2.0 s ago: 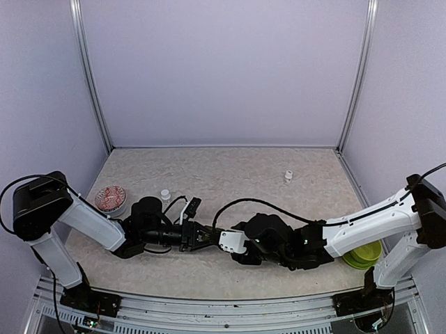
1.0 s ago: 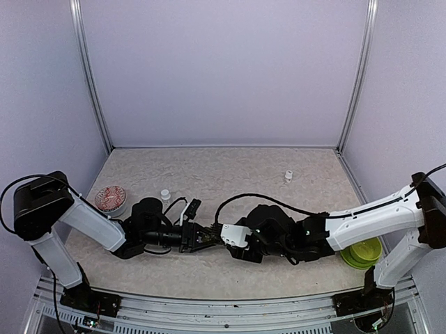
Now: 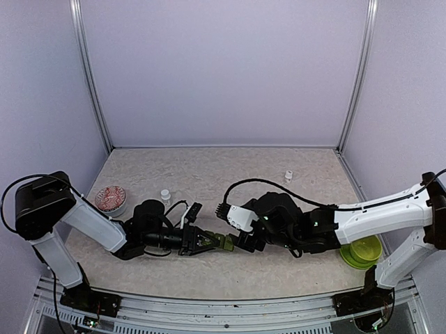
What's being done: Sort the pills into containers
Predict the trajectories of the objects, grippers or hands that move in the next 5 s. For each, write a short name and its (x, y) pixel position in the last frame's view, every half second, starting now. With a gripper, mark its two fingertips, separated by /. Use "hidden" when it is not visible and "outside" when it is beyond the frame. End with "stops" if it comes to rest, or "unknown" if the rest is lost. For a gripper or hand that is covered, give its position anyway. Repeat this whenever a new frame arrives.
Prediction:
robot's left gripper: (217, 246)/(219, 243) (217, 247)/(219, 245) (216, 247)/(219, 245) (216, 247)/(219, 245) (216, 248)/(219, 246) (216, 249)/(219, 247) (216, 248)/(219, 246) (223, 236)/(226, 233) (219, 241)/(223, 237) (218, 239)/(226, 232) (213, 239)/(229, 226)
robot's right gripper: (231, 234)/(242, 209) (226, 241)/(239, 209) (229, 246)/(241, 214) (234, 234)/(250, 204) (233, 228)/(250, 199) (231, 235)/(244, 206) (237, 229)/(253, 201) (268, 198)/(295, 179) (277, 201)/(305, 184) stops

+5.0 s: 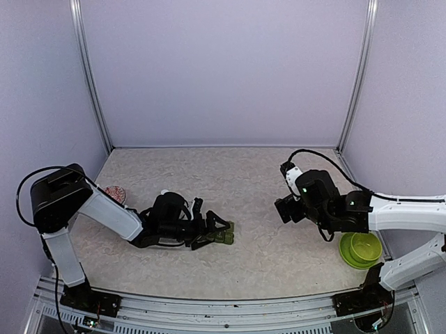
robot's left gripper: (213, 239)/(229, 226) (204, 237)/(221, 224) (200, 228)/(218, 216) (189, 201)/(209, 193) (167, 191)/(185, 187) (157, 195)/(174, 191) (156, 196)/(173, 192) (156, 196)/(173, 192) (146, 201)/(159, 196) (152, 198)/(172, 197) (156, 195)/(179, 199)
robot's right gripper: (278, 201)/(305, 185) (281, 197)/(308, 183) (284, 190)/(309, 181) (284, 173)/(305, 169) (277, 172)/(295, 168) (280, 179)/(295, 176) (282, 178)/(291, 177) (285, 181)/(290, 180) (270, 204)/(276, 201) (262, 226)/(268, 222) (260, 238)/(268, 232)

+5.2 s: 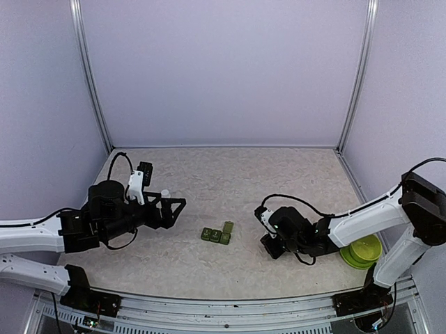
white pill bottle: hidden hidden (267, 237) (267, 237) hidden hidden hidden hidden hidden hidden (255, 221)
white bottle cap: hidden hidden (268, 232) hidden hidden hidden hidden hidden hidden hidden (251, 215)
robot's left gripper: (161, 196)/(185, 202) (181, 195)/(205, 207) (224, 203)/(245, 221) (247, 217)/(266, 236) (258, 222)/(273, 238) (260, 228)/(270, 239) (264, 230)/(272, 238) (265, 231)/(271, 238) (266, 232)/(270, 236) (264, 230)/(268, 234) (251, 211)/(254, 217)
robot's right gripper: (261, 241)/(269, 235) (257, 234)/(280, 218) (296, 217)/(321, 213) (296, 221)/(322, 217) (302, 216)/(328, 215) (303, 217)/(328, 216) (303, 218)/(329, 217) (303, 220)/(328, 218) (302, 220)/(328, 218) (297, 222)/(320, 216) (282, 226)/(293, 209)

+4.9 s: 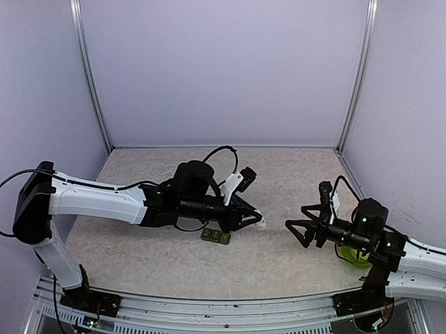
white pill bottle: (259, 221) (243, 223) (235, 225) (233, 224) (232, 222) (231, 221) (236, 215) (240, 219) (238, 233) (237, 240) (240, 237)
white bottle cap: (256, 214) (237, 218) (228, 221) (225, 220) (224, 219) (224, 218) (229, 212) (233, 217) (231, 232) (229, 239) (232, 235)
robot's left gripper: (256, 213)/(260, 218) (240, 217)/(242, 223) (231, 218)/(231, 226) (229, 217)/(230, 225) (227, 215)/(228, 223) (227, 215)/(228, 223) (225, 206)/(229, 217) (208, 193)/(214, 236) (226, 215)/(225, 249) (230, 229)/(229, 249) (233, 232)/(233, 243)
robot's right gripper: (287, 223)/(302, 209) (258, 233)/(262, 211) (243, 235)/(239, 214) (235, 234)/(230, 219) (230, 231)/(227, 221) (230, 228)/(228, 222) (236, 217)/(236, 210) (239, 230)/(238, 223) (237, 241)/(235, 235) (236, 246)/(233, 240) (239, 242)/(237, 235)

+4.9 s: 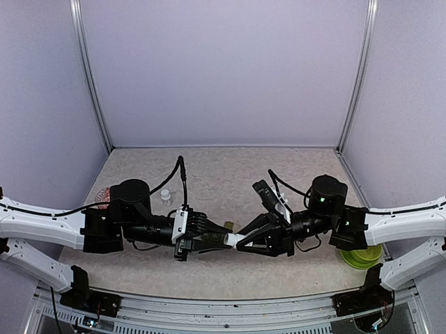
white pill bottle: (238, 241) (245, 228) (245, 220) (227, 229) (236, 227) (236, 226) (230, 229) (229, 229) (238, 225) (246, 222) (241, 227)
white bottle cap: (230, 239) (236, 226) (237, 217) (219, 227) (229, 223) (229, 222) (223, 225) (222, 225) (230, 221) (238, 218) (233, 223)
robot's left gripper: (232, 235)/(231, 246) (237, 221)/(239, 235) (234, 201)/(233, 245) (244, 211)/(236, 258) (243, 215)/(235, 261) (242, 211)/(237, 258) (243, 212)/(238, 257) (244, 213)/(239, 257) (243, 213)/(241, 250) stops
robot's right gripper: (237, 246)/(235, 240) (242, 233)/(242, 225) (243, 227)/(243, 218) (225, 236)/(224, 228) (235, 231)/(235, 224) (232, 234)/(232, 227) (227, 234)/(227, 227) (225, 235)/(225, 228) (238, 228)/(238, 220) (247, 225)/(247, 217) (235, 236)/(235, 228)

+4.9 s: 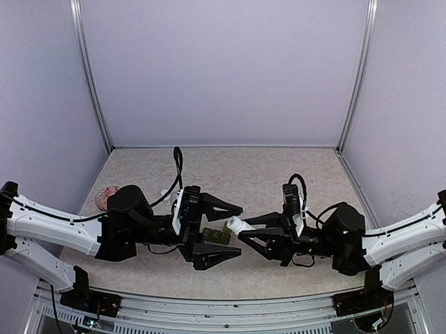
white pill bottle: (241, 227) (241, 227) (241, 227) (242, 226) (248, 223) (258, 213) (267, 212) (270, 213) (271, 216) (269, 220) (259, 230)
white bottle cap: (233, 223) (233, 223) (233, 223) (233, 223) (237, 218) (226, 209) hidden hidden hidden hidden hidden
robot's left gripper: (242, 211)/(241, 252) (240, 217)/(239, 249) (238, 217)/(238, 241) (238, 218)/(239, 230) (239, 213)/(241, 219) (228, 206)/(232, 208) (185, 213)/(191, 214) (173, 223)/(179, 224) (175, 225)/(183, 226) (171, 221)/(189, 223) (176, 206)/(198, 209)
robot's right gripper: (240, 234)/(239, 225) (234, 234)/(234, 226) (238, 232)/(238, 224) (240, 234)/(240, 225) (243, 230)/(245, 221) (252, 218)/(256, 208) (263, 219)/(266, 209) (265, 219)/(268, 209) (266, 222)/(269, 212) (263, 226)/(267, 217) (252, 235)/(256, 227)

